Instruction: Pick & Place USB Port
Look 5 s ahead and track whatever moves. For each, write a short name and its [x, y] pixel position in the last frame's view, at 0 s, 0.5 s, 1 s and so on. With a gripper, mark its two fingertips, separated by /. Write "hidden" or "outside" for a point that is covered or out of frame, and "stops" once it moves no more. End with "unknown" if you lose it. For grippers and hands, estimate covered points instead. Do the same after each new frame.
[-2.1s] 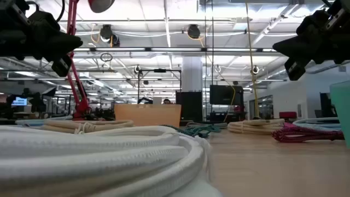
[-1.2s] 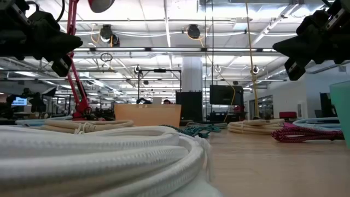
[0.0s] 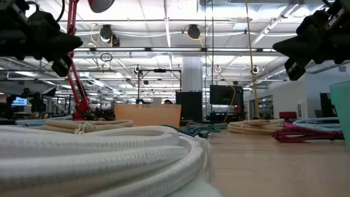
robot's left gripper: [82, 43]/[80, 40] [82, 43]/[80, 40] [82, 43]/[80, 40] [87, 21]/[86, 18] outside outside outside outside outside outside outside
robot's right gripper: [272, 69]/[272, 69] [272, 69]/[272, 69] [272, 69]/[272, 69] [271, 56]/[271, 56] [268, 36]/[268, 36] [270, 38]/[270, 38] outside [269, 64]/[270, 64] [280, 106]/[287, 104] [262, 110]/[271, 110] [259, 110]/[266, 112]

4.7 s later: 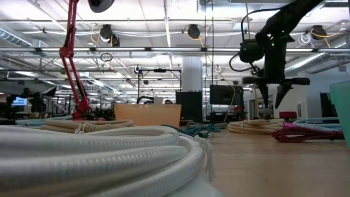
robot's right gripper: [266, 112]/[274, 113] [260, 119]/[268, 120] [263, 134]/[271, 134] [267, 135]/[270, 135] [254, 131]/[254, 131] [242, 69]/[242, 69] outside outside outside outside outside

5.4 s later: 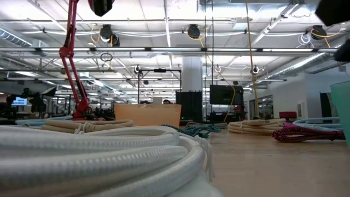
gray coiled cable: [207, 126] [207, 126] [207, 126] [207, 126] [207, 126] [207, 126] [208, 121] [211, 109] [214, 97] [235, 83] [269, 67]
tan coiled cable: [257, 127] [257, 127] [257, 127] [257, 127] [257, 127] [257, 127] [258, 127] [261, 127] [264, 127] stops
robot's right gripper: outside [244, 33]/[245, 41] [220, 69]/[223, 73] [194, 86]/[197, 90] [203, 96]/[202, 97] [209, 121]/[207, 120] [208, 130]/[206, 128] [219, 142]/[218, 141] [211, 108]/[211, 108] [224, 78]/[224, 78] [263, 67]/[263, 67]

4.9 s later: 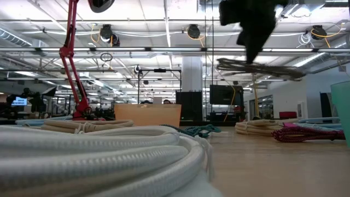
gray coiled cable: [260, 70] [305, 55] hidden hidden hidden hidden hidden hidden hidden hidden hidden
robot's right gripper: [250, 71]/[250, 71] [293, 61]/[293, 61] outside outside outside outside outside [309, 81]/[307, 88] [255, 114]/[264, 118] [231, 121]/[249, 130] [228, 139]/[240, 144]

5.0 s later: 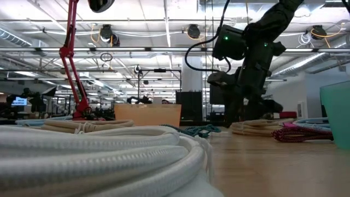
tan coiled cable: [261, 127] [239, 95] [194, 65] [160, 73] [150, 79] [150, 90] [154, 105] hidden hidden hidden hidden
orange plastic bin: [148, 117] [148, 117] [148, 117] [148, 117] [148, 117] [148, 117] [154, 117] [161, 117] [165, 117] stops
robot's right gripper: [228, 139]/[240, 144] [218, 103]/[219, 104] [177, 56]/[178, 57] [153, 80]/[154, 80] [141, 89]/[141, 89] [144, 92]/[145, 92] [146, 110]/[147, 110] [155, 121]/[156, 121] [164, 123]/[165, 123] [149, 95]/[152, 97] [166, 33]/[166, 37]

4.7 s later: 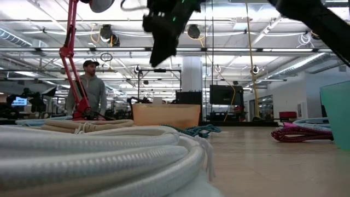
robot's left gripper: outside outside outside outside outside [118, 26]/[119, 22] [84, 73]/[90, 64] [46, 83]/[56, 79] [70, 112]/[79, 110] [68, 123]/[77, 122] [64, 138]/[72, 139]
robot's right gripper: [152, 67]/[154, 70] [179, 22]/[179, 26] outside/[202, 7] outside outside [258, 37]/[258, 43] [259, 40]/[259, 47] [251, 42]/[251, 48] stops

